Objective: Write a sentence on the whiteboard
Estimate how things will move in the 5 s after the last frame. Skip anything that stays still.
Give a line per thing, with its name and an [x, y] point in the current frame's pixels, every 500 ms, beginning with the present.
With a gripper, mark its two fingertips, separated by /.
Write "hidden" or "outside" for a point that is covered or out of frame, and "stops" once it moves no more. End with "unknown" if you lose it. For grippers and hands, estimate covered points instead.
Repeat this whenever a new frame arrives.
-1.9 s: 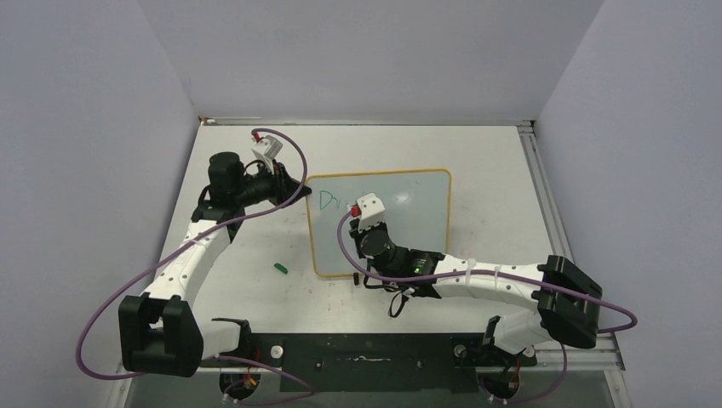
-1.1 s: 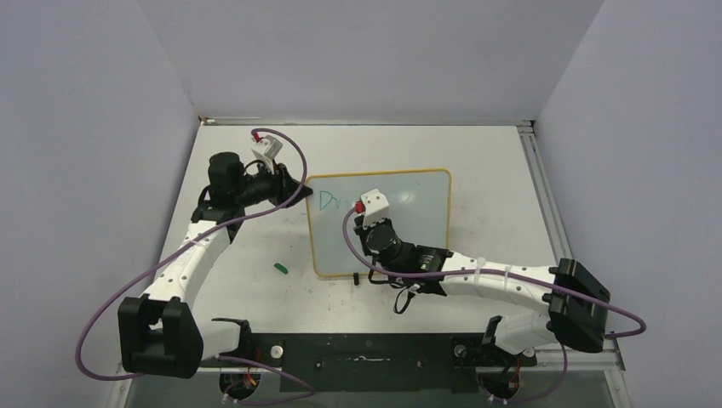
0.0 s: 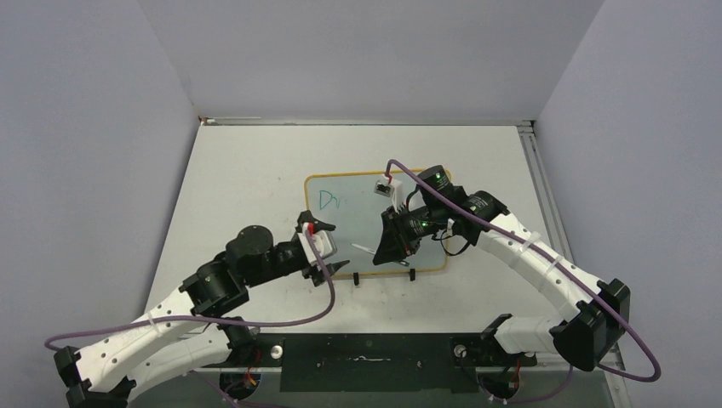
white marker pen: [379, 255] [386, 259] [388, 261] [385, 260] [382, 262] [381, 263] [385, 243] [370, 231] [365, 222] [360, 221] [359, 219]
robot's left gripper: [336, 227]/[349, 258] [357, 249]/[362, 278] [371, 271]/[372, 274] [368, 266]/[368, 270] [367, 273]/[368, 276] [367, 275]/[367, 278] [348, 231]/[360, 261] [291, 176]/[312, 187] [302, 187]/[314, 191] stops
robot's right gripper: [375, 261]/[376, 259] [375, 283]/[376, 281] [375, 278]/[381, 269] [373, 264]/[383, 254] [371, 266]/[375, 260] [371, 271]/[373, 268] [377, 254]/[379, 252] [371, 230]/[375, 227] [362, 222]/[366, 220] [355, 221]/[360, 218] [355, 218]/[359, 216]

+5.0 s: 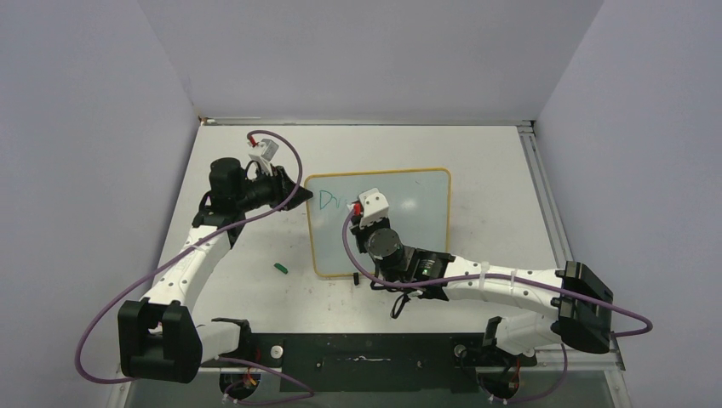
white marker pen: [359, 219] [359, 219] [361, 218] [359, 217] [357, 218] [357, 223] [363, 222] [371, 219] stops
robot's right gripper: [355, 218]/[360, 215] [357, 217]/[362, 215] [360, 215]/[364, 213] [356, 212]/[361, 210] [354, 215]/[359, 213] [355, 221]/[360, 219] [365, 221]/[370, 219] [368, 217]/[373, 214] stops

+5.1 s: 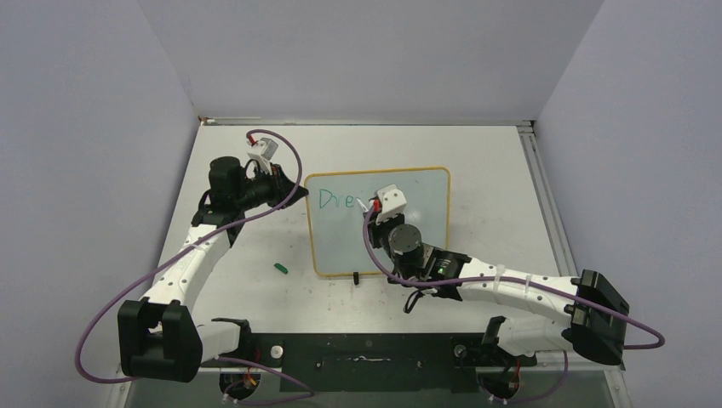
robot's right gripper: [366, 213]/[371, 211] [368, 221]/[372, 219] [371, 216]/[375, 214] [371, 215]/[376, 213] [371, 220]/[376, 218] [377, 217]/[382, 215] [377, 214]/[382, 212] [376, 219]/[381, 217] [377, 217]/[382, 215] [379, 213]/[384, 212] [382, 220]/[386, 218]

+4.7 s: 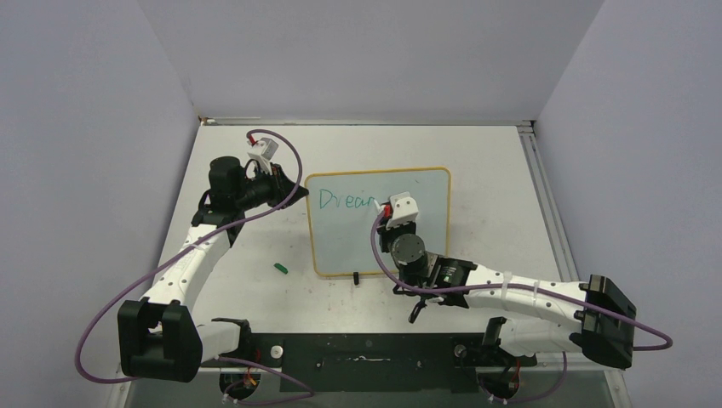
white marker pen: [384, 219] [384, 219] [386, 218] [389, 221] [393, 222] [398, 215] [397, 212] [396, 217] [402, 221] stops
robot's right gripper: [381, 215]/[386, 214] [382, 219]/[387, 218] [384, 212]/[390, 211] [388, 217]/[393, 216] [390, 221]/[395, 220] [398, 210]/[403, 209] [395, 207]/[400, 206] [391, 215]/[396, 213] [399, 217]/[404, 216] stops

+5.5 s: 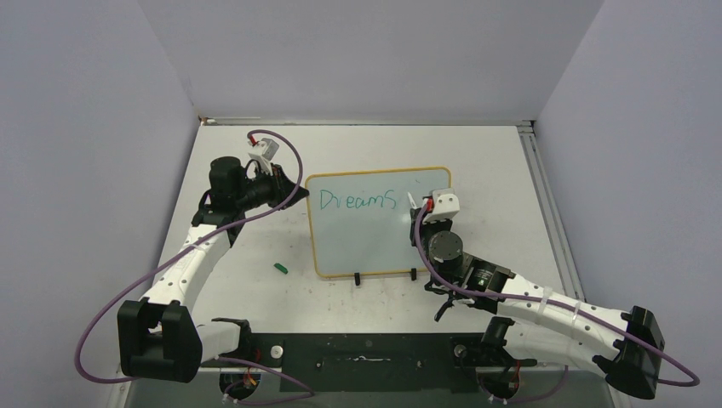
robot's right gripper: [414, 209]/[419, 208] [416, 210]/[421, 210] [418, 210]/[423, 209] [420, 216]/[425, 216] [418, 224]/[423, 223] [423, 210]/[428, 210] [419, 202]/[424, 201] [423, 203]/[429, 202] [422, 211]/[427, 211] [423, 212]/[428, 211] [424, 222]/[429, 221]

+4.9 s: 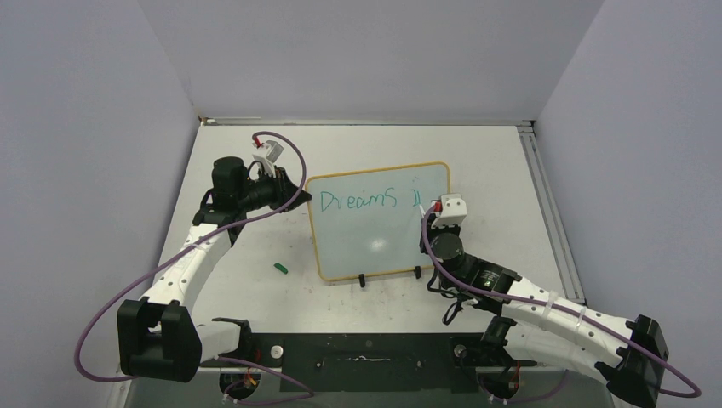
white marker pen: [428, 222] [427, 220] [428, 218] [430, 217] [433, 221] [433, 219] [433, 215] [436, 215] [438, 212] [436, 210] [437, 216]
robot's right gripper: [424, 220]/[429, 220] [424, 221]/[429, 221] [423, 214]/[428, 213] [427, 213]/[432, 212] [429, 220]/[434, 219] [431, 217]/[436, 216] [430, 212]/[435, 211] [434, 212]/[440, 211] [436, 208]/[441, 208] [434, 205]/[439, 205] [435, 213]/[440, 212]

